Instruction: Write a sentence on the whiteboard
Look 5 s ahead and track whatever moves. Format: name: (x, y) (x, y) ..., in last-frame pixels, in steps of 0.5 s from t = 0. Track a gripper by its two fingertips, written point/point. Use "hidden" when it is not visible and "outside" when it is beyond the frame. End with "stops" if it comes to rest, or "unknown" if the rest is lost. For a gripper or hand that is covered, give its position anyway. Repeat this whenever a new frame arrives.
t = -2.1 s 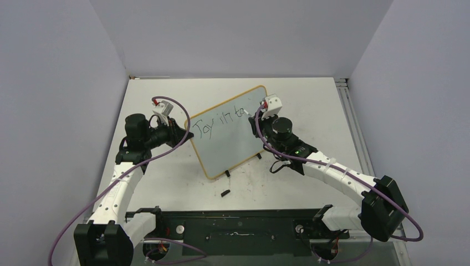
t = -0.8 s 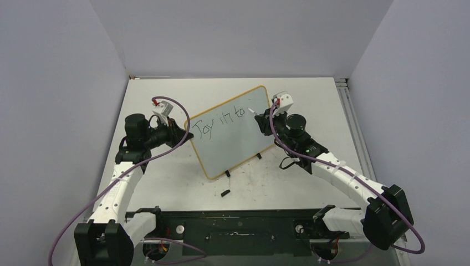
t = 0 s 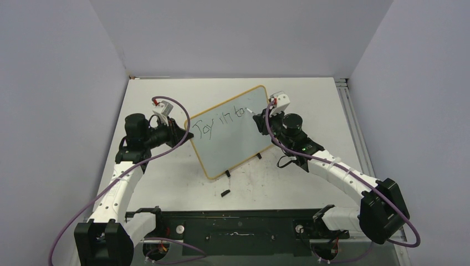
white marker pen: (252, 113) (250, 116) (253, 118) (253, 116) (254, 117) (255, 122) (253, 123) (255, 117) (256, 115) stops
robot's right gripper: (255, 116)/(258, 115) (252, 119)/(255, 118) (256, 121)/(259, 119) (256, 117)/(259, 116) (256, 117)/(259, 116) (257, 125)/(260, 124) (255, 125)/(258, 124) (258, 117)/(262, 116) stops

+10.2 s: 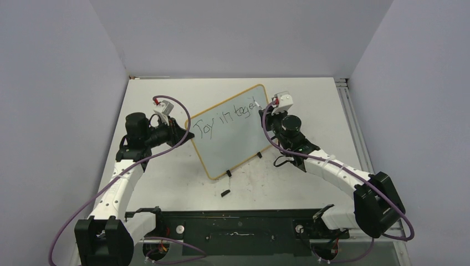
robot's right gripper: (261, 110)/(264, 110) (261, 118)/(264, 117) (263, 121)/(266, 120) (263, 120)/(267, 119) (268, 113)/(271, 112) (264, 111)/(267, 110) (264, 105)/(268, 104) (264, 105)/(267, 104) (266, 114)/(269, 113) stops

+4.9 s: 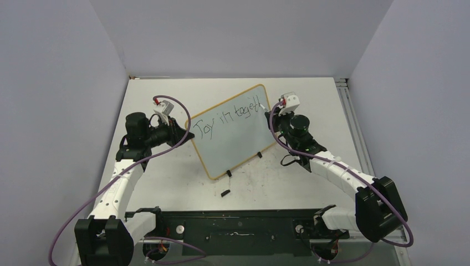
white marker pen: (265, 109) (266, 107) (267, 109) (268, 113) (271, 112) (268, 112) (250, 134) (248, 132) stops
robot's right gripper: (267, 112)/(270, 111) (266, 109)/(270, 108) (267, 108)/(271, 108) (268, 115)/(272, 114) (272, 114)/(276, 114) (269, 114)/(272, 113) (254, 136)/(257, 135) (251, 134)/(254, 133) stops

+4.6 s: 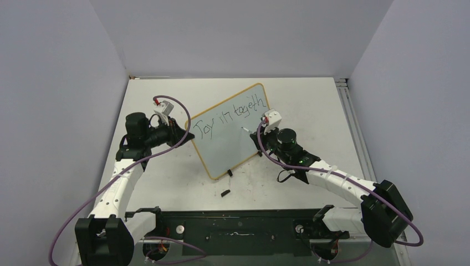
white marker pen: (249, 132) (249, 129) (248, 128) (249, 135) (255, 131) (253, 127) (251, 127) (252, 129) (253, 131) (253, 126) (256, 122)
robot's right gripper: (252, 134)/(255, 132) (252, 130)/(255, 128) (250, 130)/(253, 128) (251, 138)/(254, 136) (257, 133)/(260, 132) (253, 128)/(256, 127) (253, 129)/(256, 127) (255, 132)/(258, 130) (256, 134)/(259, 133) (254, 129)/(258, 127) (258, 124)/(261, 123)

